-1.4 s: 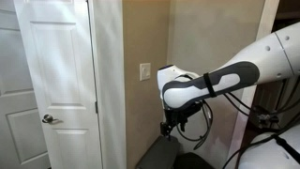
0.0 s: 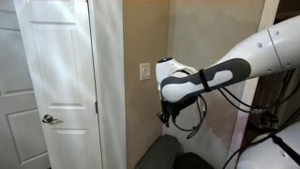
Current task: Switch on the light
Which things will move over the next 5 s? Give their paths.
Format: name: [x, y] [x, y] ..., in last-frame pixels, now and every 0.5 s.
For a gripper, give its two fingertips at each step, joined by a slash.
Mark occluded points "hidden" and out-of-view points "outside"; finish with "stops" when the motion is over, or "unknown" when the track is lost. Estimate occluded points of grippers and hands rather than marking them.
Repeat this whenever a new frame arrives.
black robot gripper: [176, 117]/[175, 116] [168, 106]/[167, 105] [160, 94]/[159, 93] [154, 85]/[153, 84] [151, 79]/[150, 78] [150, 75]/[149, 75] [149, 72]/[148, 72] [148, 72]/[147, 71] [148, 72]/[147, 72] [148, 74]/[147, 73] [150, 81]/[150, 81]

